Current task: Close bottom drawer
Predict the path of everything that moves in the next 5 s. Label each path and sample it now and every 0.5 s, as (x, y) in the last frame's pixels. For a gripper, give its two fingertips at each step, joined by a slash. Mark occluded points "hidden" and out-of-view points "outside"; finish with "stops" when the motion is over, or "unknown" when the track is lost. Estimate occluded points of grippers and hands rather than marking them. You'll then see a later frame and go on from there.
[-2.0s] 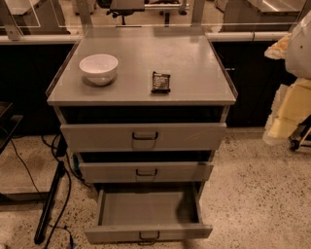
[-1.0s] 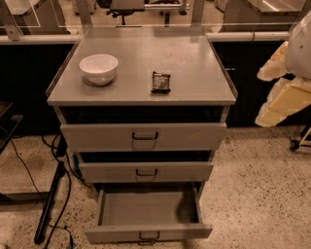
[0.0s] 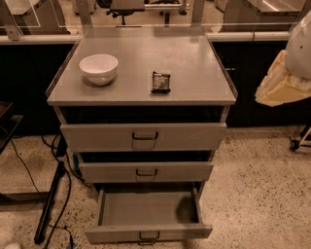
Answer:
robot gripper with yellow fingers: (256, 95)/(257, 100) (250, 114)/(251, 119) (244, 132)/(245, 139) (238, 155)/(239, 161) (232, 179)/(233, 184) (224, 202)/(225, 207) (212, 226)/(215, 231) (211, 228)/(214, 234) (207, 230)/(210, 235) (202, 231)/(205, 236) (201, 235)/(204, 239)

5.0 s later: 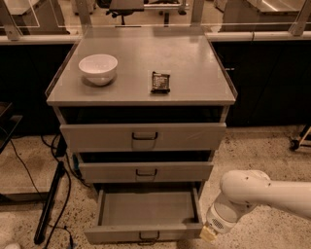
robot gripper with yellow fingers: (201, 235)/(204, 239) (197, 235)/(200, 239) (194, 234)/(197, 239) (191, 235)/(194, 240) (189, 238)/(192, 243) (187, 240)/(190, 245) (187, 241)/(190, 246) (185, 239)/(188, 244) (184, 237)/(187, 241) (185, 232)/(187, 237) (186, 225)/(188, 230)

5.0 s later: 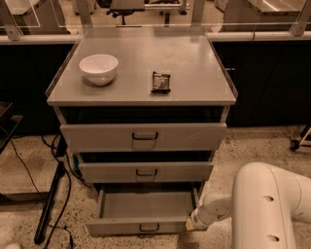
gray drawer with black handle: (148, 209) (148, 208) (148, 206) (148, 198) (148, 195) (148, 194) (148, 192) (148, 190) (148, 189) (148, 187) (148, 186)
robot gripper with yellow fingers: (186, 225)/(188, 230) (186, 224)/(188, 229) (184, 222)/(186, 226) (185, 213)/(186, 217) (185, 210)/(186, 214) (185, 207)/(186, 211) (186, 201)/(187, 206) (187, 200)/(188, 205) (187, 199)/(188, 204) (188, 195)/(189, 199) (190, 193)/(190, 197)

